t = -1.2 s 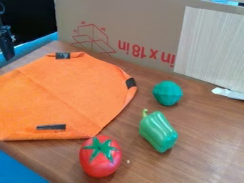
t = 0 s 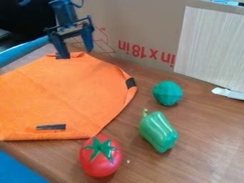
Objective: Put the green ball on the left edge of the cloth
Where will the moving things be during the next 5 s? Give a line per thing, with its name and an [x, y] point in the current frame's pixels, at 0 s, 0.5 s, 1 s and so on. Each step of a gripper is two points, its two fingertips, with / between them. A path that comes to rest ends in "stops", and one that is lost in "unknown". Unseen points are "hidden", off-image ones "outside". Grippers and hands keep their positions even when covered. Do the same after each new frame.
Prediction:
green textured ball: [168, 93] [168, 93] [168, 93] [168, 93] [168, 93] [168, 93] [165, 95] [140, 82] [87, 70] [38, 74] [10, 85]
black robot gripper: [67, 58]/[90, 52] [99, 71]/[124, 67] [122, 76]/[148, 74] [131, 78]/[157, 76] [139, 84]/[165, 81] [147, 89]/[173, 86] [152, 93]/[173, 91] [133, 76]/[146, 74] [82, 64]/[94, 62] [37, 69]/[48, 67] [10, 82]/[23, 81]

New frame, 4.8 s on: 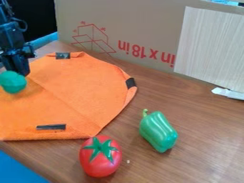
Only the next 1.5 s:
green textured ball: [12, 82] [8, 87] stops
black robot gripper: [14, 77]/[25, 76] [6, 83]/[22, 81] [5, 65]/[24, 61] [4, 50]/[25, 45]

